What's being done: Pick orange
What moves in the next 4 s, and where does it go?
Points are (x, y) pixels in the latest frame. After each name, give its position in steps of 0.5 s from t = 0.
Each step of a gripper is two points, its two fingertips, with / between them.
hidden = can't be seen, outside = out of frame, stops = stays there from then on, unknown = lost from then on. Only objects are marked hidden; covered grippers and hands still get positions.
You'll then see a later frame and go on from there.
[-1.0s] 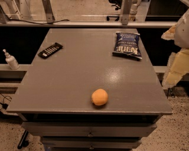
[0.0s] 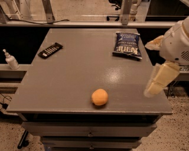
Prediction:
orange: (100, 97) (100, 97) (100, 97) (100, 97) (100, 97) (100, 97) (102, 91) (106, 81) (109, 71)
robot gripper: (146, 46)/(147, 95) (125, 57)/(126, 107) (110, 66)/(111, 115) (101, 73)/(101, 117) (97, 77)/(97, 116) (95, 84)/(95, 112) (96, 82)/(96, 103) (99, 75)/(100, 92) (102, 68)/(103, 81)

